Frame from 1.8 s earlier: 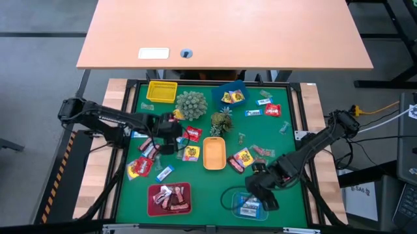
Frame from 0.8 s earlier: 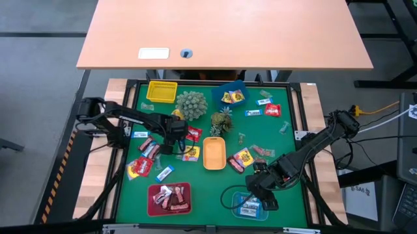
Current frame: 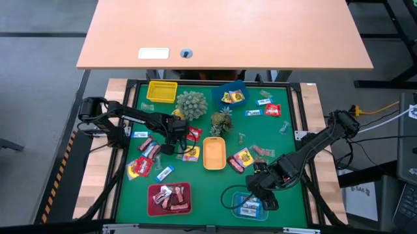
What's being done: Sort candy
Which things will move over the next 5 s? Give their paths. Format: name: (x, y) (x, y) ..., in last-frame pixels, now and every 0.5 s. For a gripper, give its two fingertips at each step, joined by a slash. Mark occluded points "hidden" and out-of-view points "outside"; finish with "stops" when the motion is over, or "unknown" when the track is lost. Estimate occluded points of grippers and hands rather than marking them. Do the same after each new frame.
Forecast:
blue and white candy bar: (180, 140) (187, 141) (199, 141) (214, 148) (229, 167) (237, 189) (242, 201) (242, 205) stops
robot's left gripper: (177, 137)/(176, 140) (183, 139)/(183, 141) (196, 138)/(196, 140) (212, 149)/(212, 151) (230, 171)/(230, 173) (238, 191)/(237, 193) (242, 200)/(241, 204) (239, 204)/(236, 209) (246, 187)/(243, 193) (231, 147)/(230, 154) (198, 125)/(198, 131)
robot's right gripper: (258, 198)/(256, 188) (257, 194)/(255, 183) (260, 185)/(259, 175) (264, 176)/(263, 167) (269, 161)/(268, 152) (265, 153)/(265, 144) (263, 145)/(264, 135) (263, 145)/(264, 135) (263, 140)/(263, 130) (254, 125)/(254, 116) (253, 118)/(254, 110)

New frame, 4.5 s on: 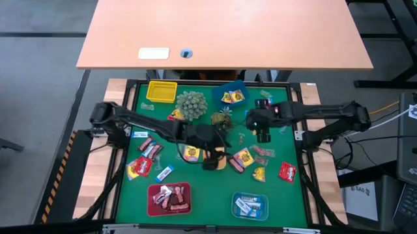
blue and white candy bar: (253, 112) (253, 112) (253, 112) (253, 112) (253, 112) (253, 113) (254, 114) (256, 119) (257, 130) (261, 137) (265, 152)
robot's left gripper: (231, 147)/(230, 154) (198, 125)/(198, 131) (181, 126)/(182, 132) stops
robot's right gripper: (254, 125)/(254, 116) (253, 118)/(254, 110) (254, 114)/(256, 107) (251, 116)/(252, 109) (251, 118)/(251, 112) (252, 119)/(253, 114) (252, 118)/(252, 115) (253, 122)/(254, 118) (255, 135)/(255, 131) (260, 141)/(259, 137) (261, 153)/(260, 148)

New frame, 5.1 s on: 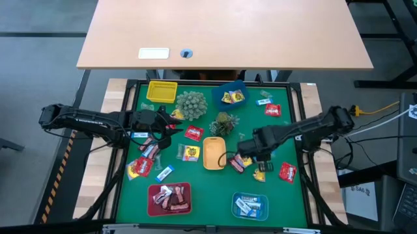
blue and white candy bar: (266, 155) hidden hidden hidden (250, 205) stops
crumpled yellow candy packet: (259, 174) hidden hidden hidden (259, 174) (259, 174) (259, 174) (259, 174) (258, 174) (256, 173) (249, 151)
robot's right gripper: (260, 156)/(260, 151) (254, 181)/(253, 176) (251, 203)/(249, 198) (252, 205)/(250, 199) (252, 207)/(249, 197) (254, 204)/(250, 191) (261, 179)/(256, 168) (261, 177)/(256, 167) (259, 173)/(257, 170) (256, 172)/(256, 172) (240, 141)/(240, 141)

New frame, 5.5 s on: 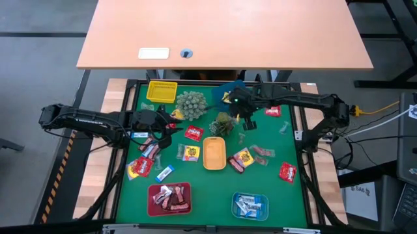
crumpled yellow candy packet: (238, 116) (231, 97) (232, 86) (227, 98) stops
robot's left gripper: (182, 123)/(183, 128) (181, 120)/(183, 125) (182, 121)/(183, 127) (185, 134)/(184, 140) (186, 146)/(188, 150) (174, 151)/(178, 153) (175, 149)/(178, 151) (178, 152)/(182, 154) (178, 152)/(182, 154) (180, 154)/(181, 154) (185, 150)/(186, 150)
robot's right gripper: (238, 113)/(238, 113) (228, 90)/(228, 90) (234, 82)/(234, 80) (233, 85)/(234, 77) (232, 87)/(233, 79) (232, 87)/(233, 79) (232, 88)/(234, 80) (232, 88)/(234, 80) (234, 89)/(235, 81) (248, 97)/(250, 89) (250, 109)/(251, 102)

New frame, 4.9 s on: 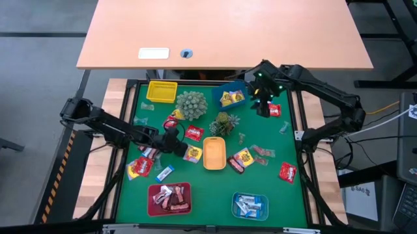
robot's left gripper: (185, 149)/(186, 149) (183, 152)/(185, 154) (182, 148)/(185, 151) (184, 150)/(187, 153) (188, 153)/(188, 153) (191, 143)/(191, 143) (183, 103)/(183, 103) (164, 85)/(164, 85) (156, 81)/(160, 82) (155, 85)/(160, 86) (155, 85)/(159, 86)
robot's right gripper: (251, 109)/(251, 101) (249, 109)/(250, 101) (249, 109)/(250, 101) (250, 109)/(250, 101) (249, 109)/(250, 101) (249, 109)/(250, 101) (249, 109)/(249, 101) (249, 108)/(249, 101) (249, 109)/(249, 101) (251, 141)/(248, 134) (244, 147)/(241, 139)

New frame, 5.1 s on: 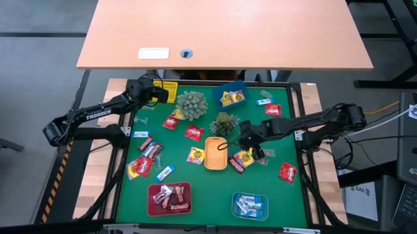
clear-wrapped green candy: hidden hidden hidden hidden hidden hidden (203, 124) (199, 124) (196, 124) stops
robot's left gripper: (155, 85)/(159, 86) (155, 85)/(160, 87) (156, 86)/(161, 87) (158, 87)/(163, 89) (177, 93)/(180, 96) (190, 105)/(190, 110) (193, 114)/(193, 122) (197, 122)/(196, 131) (197, 121)/(196, 130) (197, 120)/(196, 129) (197, 120)/(197, 125)
robot's right gripper: (243, 147)/(240, 140) (241, 146)/(238, 139) (240, 144)/(238, 140) (239, 142)/(239, 141) (237, 137)/(237, 137) (218, 127)/(218, 127) (205, 127)/(205, 126) (195, 127)/(195, 127) (195, 126)/(195, 126) stops

